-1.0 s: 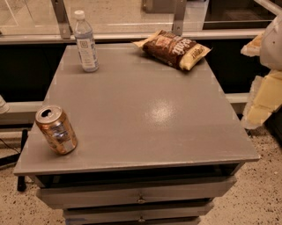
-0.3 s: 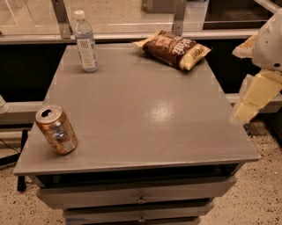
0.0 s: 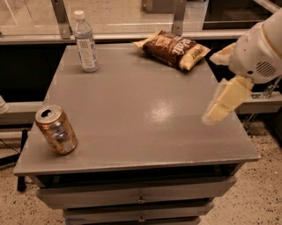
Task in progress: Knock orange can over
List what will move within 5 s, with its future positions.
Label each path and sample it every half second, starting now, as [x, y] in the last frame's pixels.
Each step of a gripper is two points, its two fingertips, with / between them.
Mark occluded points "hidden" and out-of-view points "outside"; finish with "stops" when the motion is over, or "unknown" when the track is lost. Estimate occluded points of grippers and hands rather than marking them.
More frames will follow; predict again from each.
orange can: [56, 130] [56, 130] [56, 130] [56, 130] [56, 130] [56, 130] [56, 130] [56, 130] [56, 131] [63, 125] [86, 110]
gripper: [207, 120]/[212, 59] [170, 122]/[179, 63] [145, 123]/[158, 65] [141, 124]/[156, 66] [122, 130]/[139, 73] [88, 144]/[110, 86] [65, 156]/[88, 94] [49, 158]/[71, 102] [42, 147]/[57, 113] [53, 137]/[65, 110] [78, 120]/[88, 94]

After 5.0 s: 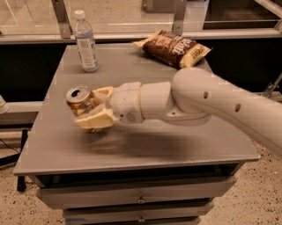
orange can: [86, 110] [94, 80] [111, 79] [133, 92] [151, 100] [161, 102] [159, 97] [156, 96] [156, 92] stops
gripper: [78, 120]/[88, 94] [87, 92]/[94, 68] [107, 92]/[111, 69] [131, 105]/[135, 83] [149, 112]/[151, 91] [159, 114]/[159, 93] [157, 110]/[158, 89] [152, 118]/[155, 79] [151, 123]/[156, 73] [177, 126]/[191, 74] [204, 129]/[226, 76]

